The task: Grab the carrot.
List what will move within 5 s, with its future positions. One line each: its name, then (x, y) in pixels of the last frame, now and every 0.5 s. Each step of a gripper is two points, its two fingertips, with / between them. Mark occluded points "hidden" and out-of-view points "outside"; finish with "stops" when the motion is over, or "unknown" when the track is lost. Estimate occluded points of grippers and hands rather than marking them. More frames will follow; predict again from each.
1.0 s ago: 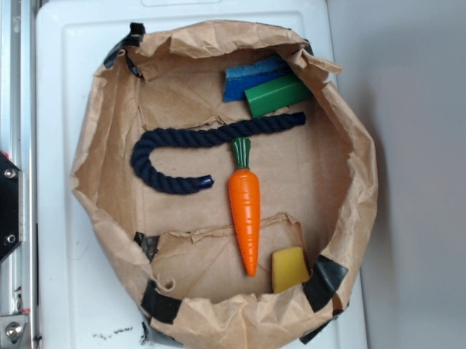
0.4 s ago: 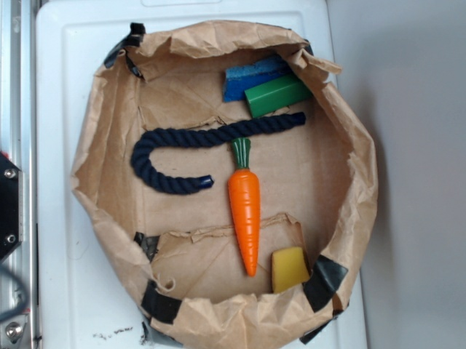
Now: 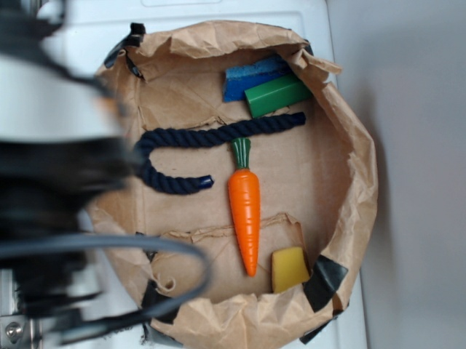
orange toy carrot: (245, 205) (245, 205) (245, 205) (245, 205) (245, 205) (245, 205) (245, 205) (245, 205) (246, 204) (256, 201) (265, 198)
black robot gripper: (15, 171)/(40, 287) (96, 160)/(169, 260) (149, 153)/(257, 237) (161, 144)/(265, 225) (167, 147)/(262, 220) (176, 162)/(249, 218) (198, 189)/(264, 235) (214, 201)/(277, 240) (229, 209)/(268, 232) (239, 205)/(270, 224) (248, 201)/(272, 216)

